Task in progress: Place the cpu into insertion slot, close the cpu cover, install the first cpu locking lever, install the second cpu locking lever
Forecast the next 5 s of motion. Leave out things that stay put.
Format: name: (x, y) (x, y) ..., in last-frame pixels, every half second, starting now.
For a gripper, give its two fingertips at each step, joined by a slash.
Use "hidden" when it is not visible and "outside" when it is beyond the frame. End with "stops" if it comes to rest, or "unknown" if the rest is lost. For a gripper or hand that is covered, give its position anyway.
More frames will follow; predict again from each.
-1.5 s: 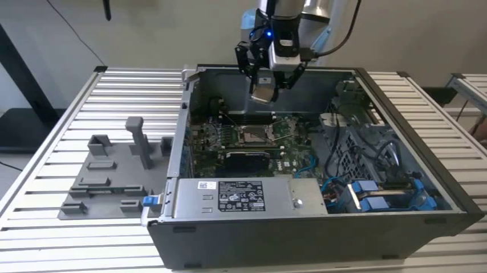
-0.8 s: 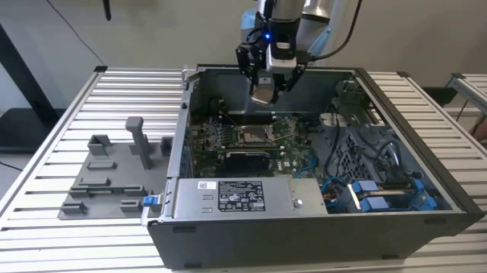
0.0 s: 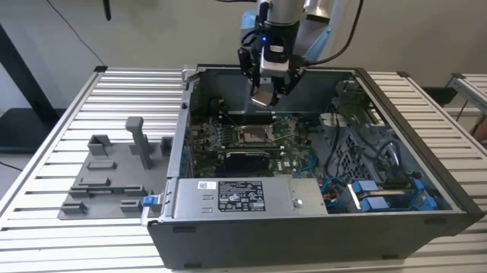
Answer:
silver CPU chip: (262, 98) (261, 98) (260, 99) (259, 99) (259, 101) (258, 102) (258, 104) (258, 105) stops
gripper: (273, 103)/(256, 95) (273, 104)/(256, 95) (270, 104)/(254, 95) (268, 105)/(253, 95) (268, 107)/(253, 96) (267, 109)/(254, 98) (267, 111)/(255, 100) (267, 113)/(256, 101) (266, 115)/(257, 102) stops

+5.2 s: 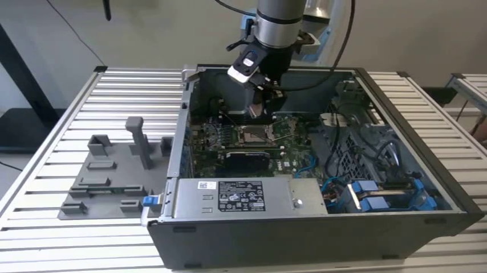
silver CPU chip: (259, 109) (259, 110) (258, 111) (258, 112) (258, 113) (257, 114) (257, 117) (256, 120) (256, 122) stops
gripper: (265, 118)/(258, 105) (264, 120)/(258, 106) (263, 121)/(258, 108) (262, 122)/(258, 109) (262, 122)/(258, 109) (261, 124)/(258, 110) (261, 126)/(258, 113) (260, 128)/(257, 115) (260, 131)/(257, 118) (259, 133)/(257, 120) (259, 135)/(257, 121)

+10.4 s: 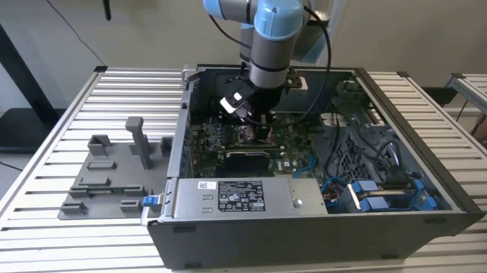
gripper: (256, 143)/(254, 130) (256, 143)/(254, 130) (256, 144)/(254, 130) (256, 144)/(254, 131) (256, 144)/(254, 131) (257, 142)/(254, 127) (258, 136)/(255, 120) (258, 129)/(256, 114) (259, 125)/(256, 112) (258, 123)/(257, 115) (257, 119)/(257, 119)

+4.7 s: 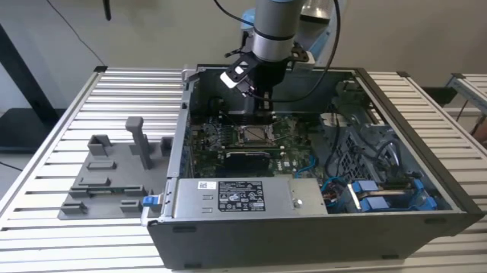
gripper: (258, 122)/(257, 116) (257, 119)/(257, 119) (259, 119)/(259, 119) (263, 120)/(263, 120) (267, 120)/(267, 120) (269, 120)/(269, 120) (273, 121)/(273, 120) (277, 121)/(277, 121) (283, 121)/(283, 121) (289, 121)/(289, 121) (295, 121)/(295, 121)

